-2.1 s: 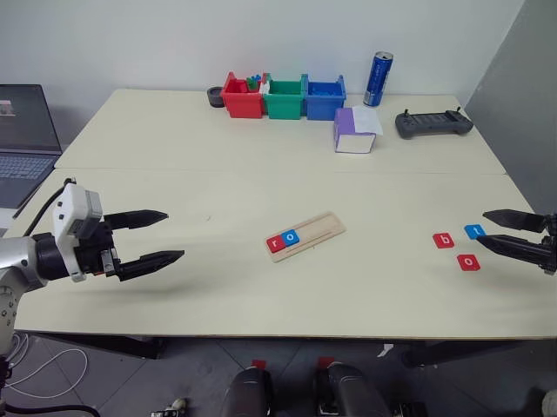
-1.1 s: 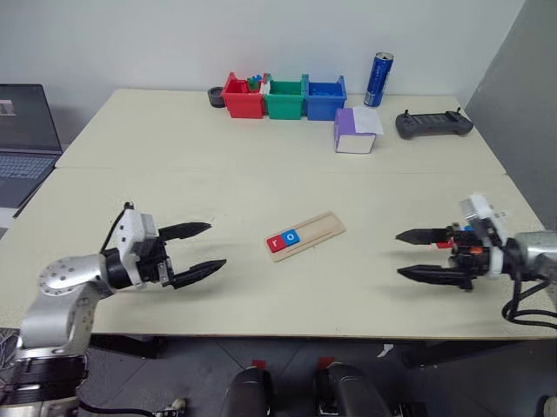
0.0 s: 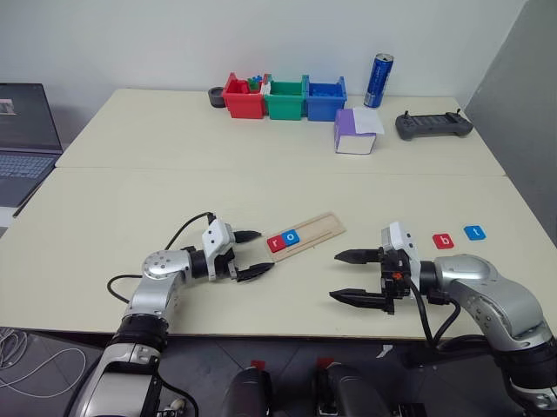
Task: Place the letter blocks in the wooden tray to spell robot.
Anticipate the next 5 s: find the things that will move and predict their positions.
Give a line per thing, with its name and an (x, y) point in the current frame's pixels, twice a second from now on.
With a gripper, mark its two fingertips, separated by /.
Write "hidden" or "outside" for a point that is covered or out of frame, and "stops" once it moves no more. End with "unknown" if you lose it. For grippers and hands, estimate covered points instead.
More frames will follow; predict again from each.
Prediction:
wooden tray: (305, 236) (305, 236) (309, 248) (315, 263) (320, 278) (328, 278) stops
red letter r block: (276, 243) (276, 243) (279, 251) (282, 262) (285, 272) (292, 273) stops
blue letter o block: (290, 237) (290, 237) (294, 247) (298, 260) (303, 273) (310, 273) stops
red letter b block: (443, 241) (443, 241) hidden hidden hidden (443, 241) (443, 241) (443, 241) (443, 241) (439, 241) (428, 241)
left gripper: (262, 235)/(275, 264) (274, 231)/(287, 260) (281, 240)/(288, 270) (287, 250)/(290, 282) (292, 261)/(292, 293) (299, 258)/(301, 292) (290, 253)/(292, 290) (263, 249)/(263, 291) (239, 250)/(239, 293) (226, 246)/(225, 289) (225, 236)/(225, 279)
right gripper: (334, 257)/(329, 294) (332, 258)/(327, 296) (345, 260)/(339, 297) (361, 263)/(354, 300) (377, 266)/(370, 302) (381, 269)/(373, 305) (409, 258)/(393, 283) (463, 235)/(432, 238) (460, 235)/(432, 237) (450, 235)/(423, 237) (438, 238)/(417, 240)

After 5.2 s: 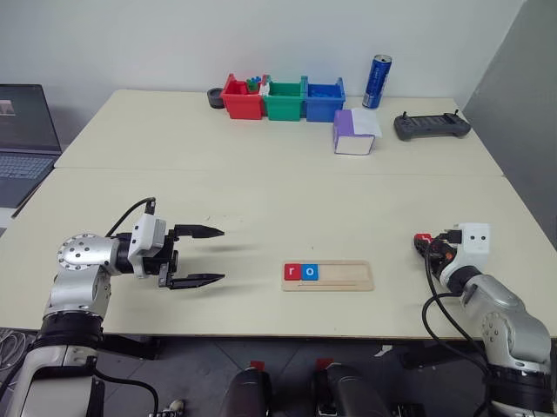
red letter b block: (424, 241) (414, 261) (411, 269) (412, 269) (410, 268) (404, 265) (355, 267) (330, 268) (325, 269) stops
left gripper: (225, 233)/(225, 275) (231, 234)/(229, 275) (229, 234)/(228, 275) (228, 240)/(227, 283) (225, 245)/(225, 289) (220, 244)/(221, 288) (223, 248)/(224, 293) stops
right gripper: (433, 239)/(415, 241) (422, 257)/(403, 260) (442, 247)/(414, 260) (430, 249)/(418, 275) (414, 255)/(415, 283) (406, 256)/(407, 275) (357, 258)/(359, 276) (332, 258)/(335, 277) (327, 259)/(330, 278) (325, 257)/(329, 286) (340, 249)/(339, 283)

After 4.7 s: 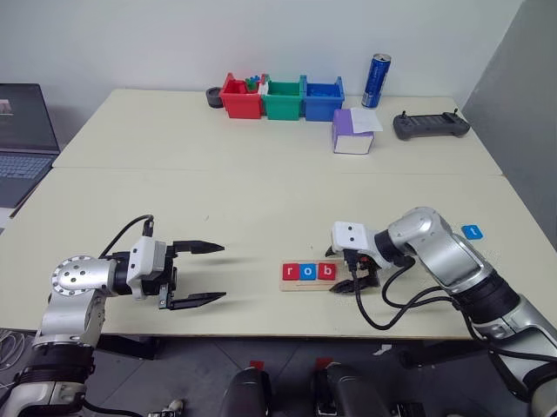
red letter o block: hidden hidden hidden hidden (466, 262) (466, 262) hidden (466, 262) (466, 262) (466, 262) (453, 261)
left gripper: (225, 248)/(226, 294) (225, 245)/(227, 289) (229, 242)/(230, 286) (233, 242)/(233, 286) (233, 242)/(233, 286) (231, 242)/(231, 286) (230, 242)/(230, 287) (232, 240)/(232, 283) stops
right gripper: (325, 255)/(329, 290) (351, 244)/(346, 278) (368, 232)/(353, 256) (332, 248)/(320, 278) (326, 259)/(319, 278) (324, 267)/(320, 272) (358, 243)/(354, 253) (450, 246)/(424, 251) (484, 252)/(449, 256) (475, 258)/(440, 264) (461, 259)/(443, 262)

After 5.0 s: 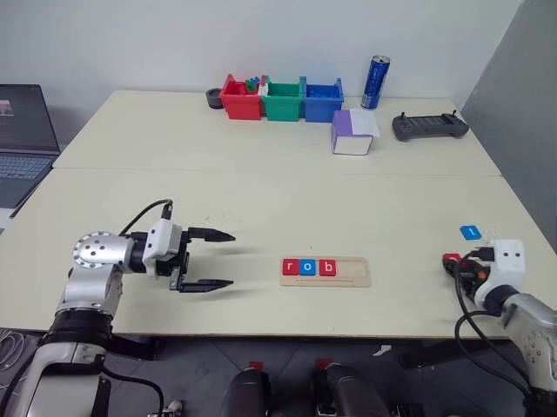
red letter o block: (453, 261) (403, 262) (404, 263) (404, 263) (404, 263) (403, 267) (395, 268) (354, 266) (346, 267) (340, 266) (340, 266)
right gripper: (461, 259)/(443, 262) (412, 259)/(393, 262) (424, 243)/(397, 258) (406, 243)/(406, 277) (403, 253)/(407, 288) (405, 258)/(406, 275) (397, 259)/(399, 277) (356, 256)/(359, 275) (347, 256)/(349, 275) (341, 256)/(344, 275) (342, 256)/(344, 275)

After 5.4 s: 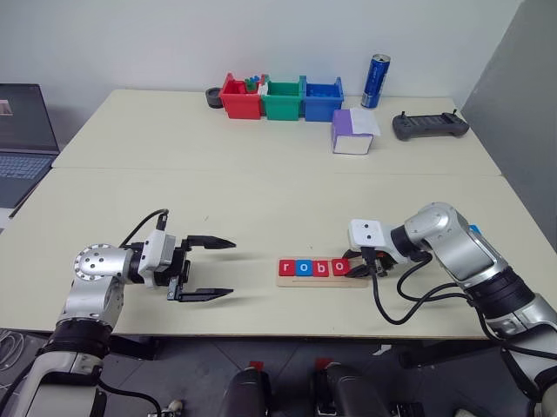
blue letter t block: (472, 233) (472, 233) (472, 233) (472, 233) (467, 229) (466, 229) (457, 238) (408, 260) stops
right gripper: (342, 256)/(345, 275) (339, 254)/(343, 281) (336, 249)/(342, 284) (433, 243)/(411, 255) (487, 231)/(458, 235) (476, 224)/(450, 226) (466, 236)/(446, 238) (418, 258)/(399, 258) (419, 243)/(390, 255) (414, 246)/(402, 268) (407, 247)/(408, 276)

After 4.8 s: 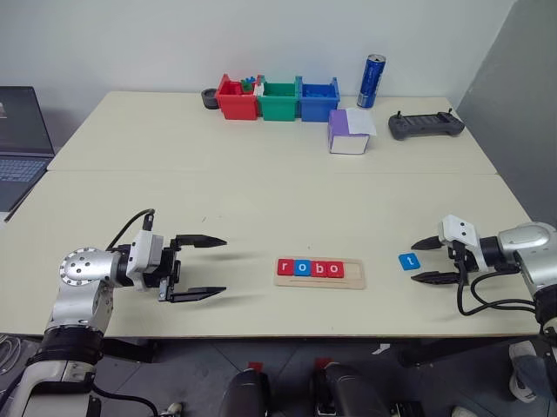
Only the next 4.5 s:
blue letter t block: (408, 261) (401, 259) (359, 259) (355, 269) stops
left gripper: (227, 243)/(226, 288) (225, 244)/(224, 291) (230, 246)/(229, 292) (232, 247)/(231, 293) (232, 248)/(231, 294) (232, 249)/(231, 295) (231, 251)/(231, 296) (231, 251)/(231, 296) (221, 249)/(221, 295) (210, 247)/(211, 294)
right gripper: (411, 248)/(411, 277) (404, 250)/(403, 271) (364, 251)/(362, 270) (359, 260)/(359, 278) (359, 262)/(360, 280) (358, 261)/(359, 280) (357, 261)/(358, 279) (356, 251)/(358, 279) (403, 243)/(398, 273) (458, 240)/(445, 267)

